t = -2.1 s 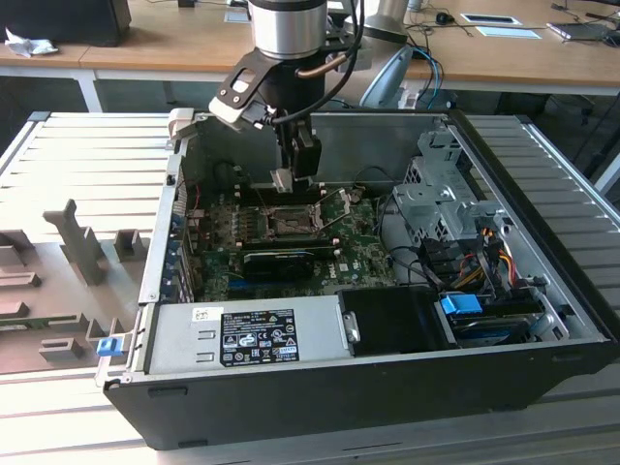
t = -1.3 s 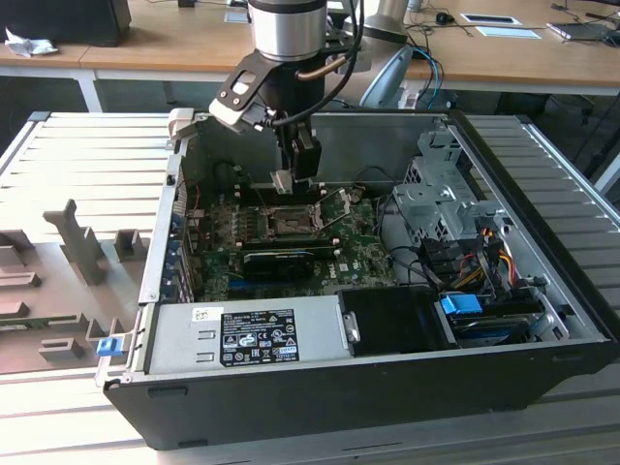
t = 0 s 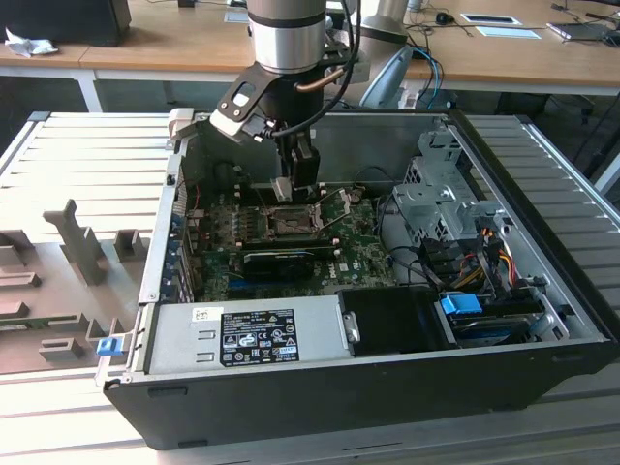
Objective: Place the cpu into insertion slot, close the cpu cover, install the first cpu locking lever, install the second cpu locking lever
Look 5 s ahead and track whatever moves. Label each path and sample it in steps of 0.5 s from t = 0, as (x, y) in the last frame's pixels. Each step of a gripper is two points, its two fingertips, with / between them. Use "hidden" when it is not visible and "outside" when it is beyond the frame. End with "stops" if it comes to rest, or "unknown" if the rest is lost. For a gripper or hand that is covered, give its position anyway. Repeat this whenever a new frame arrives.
silver square CPU: (292, 187) (291, 190) (291, 193) (290, 195) (290, 197) (290, 206) (289, 215) stops
gripper: (299, 208)/(291, 187) (299, 211)/(292, 191) (298, 218)/(293, 197) (297, 220)/(293, 199) (295, 216)/(291, 197) (294, 225)/(290, 206) (293, 234)/(290, 214) stops

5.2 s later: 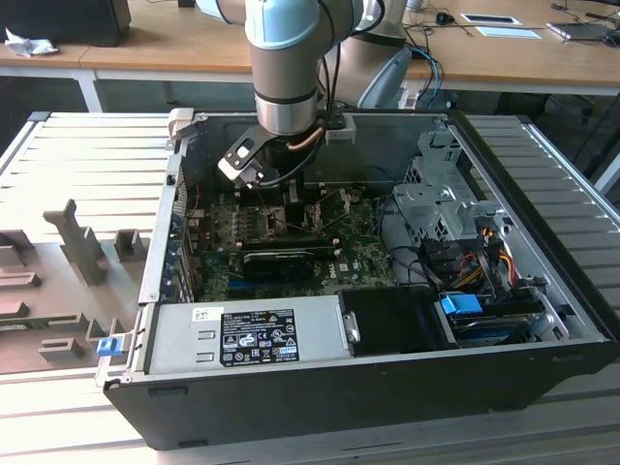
gripper: (295, 237)/(292, 218) (295, 237)/(292, 218) (295, 238)/(292, 218) (296, 239)/(293, 216) (296, 239)/(293, 216) (296, 238)/(293, 216) (296, 236)/(293, 214) (295, 226)/(295, 221) (295, 221)/(295, 220) stops

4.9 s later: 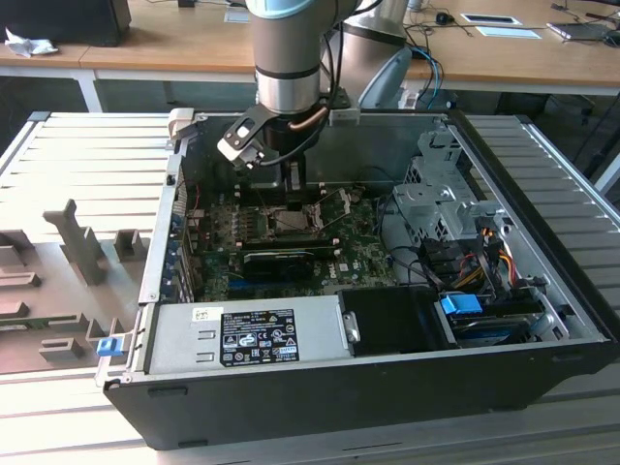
gripper: (296, 216)/(296, 216) (298, 216)/(298, 216) (298, 213)/(298, 212) (298, 210)/(298, 210) (298, 209)/(298, 208) (299, 208)/(298, 208) (299, 206)/(299, 206) stops

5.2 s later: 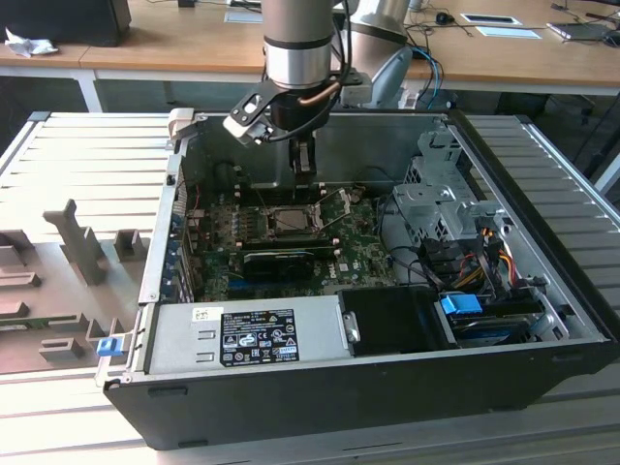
gripper: (303, 204)/(303, 204) (306, 204)/(306, 204) (311, 204)/(311, 203) (316, 203)/(316, 203) (320, 203)/(320, 203) (323, 203)/(323, 203) (327, 203)/(327, 203) (330, 203)/(330, 203) (333, 203)/(333, 202) (338, 202)/(338, 202) (342, 202)/(342, 202)

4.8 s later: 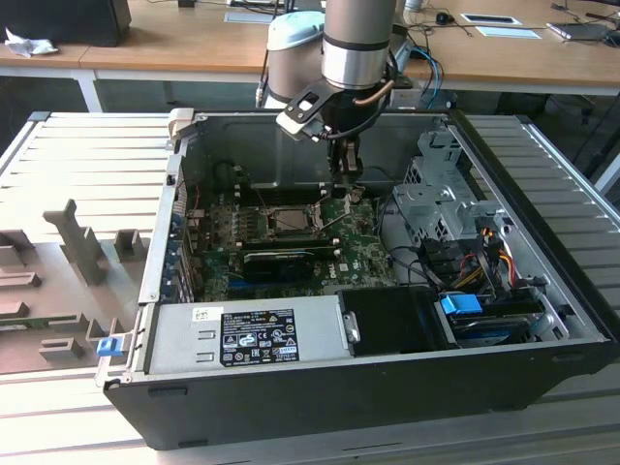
gripper: (340, 202)/(340, 202) (345, 202)/(345, 202) (350, 202)/(350, 201) (352, 201)/(352, 201) (358, 201)/(358, 201) (361, 202)/(360, 201) (364, 203)/(364, 203) (364, 207)/(364, 206) (363, 209)/(363, 209) (352, 209)/(351, 209) (349, 209)/(349, 209)

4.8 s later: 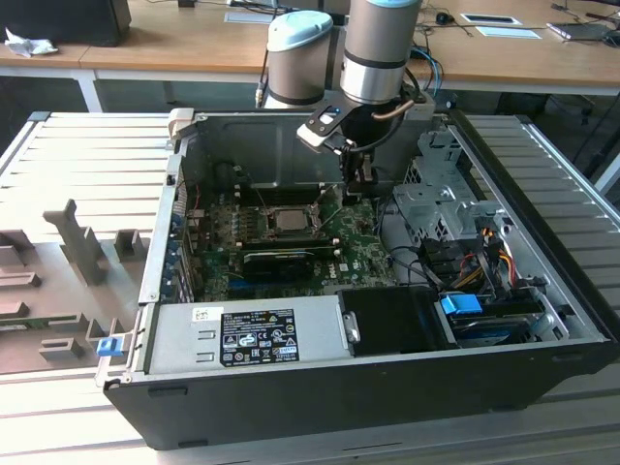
hinged metal CPU cover: (328, 206) (327, 206) (326, 205) (325, 205) (324, 204) (321, 204) (318, 204) (316, 203) (315, 203) (308, 208) (294, 218)
gripper: (350, 209)/(350, 209) (348, 209)/(347, 209) (345, 210)/(345, 209) (343, 210)/(343, 209) (340, 210)/(340, 210) (338, 210)/(338, 210) (332, 210)/(332, 210) (330, 210)/(329, 210) (327, 210)/(327, 210) (325, 211)/(325, 210) (321, 211)/(321, 211)

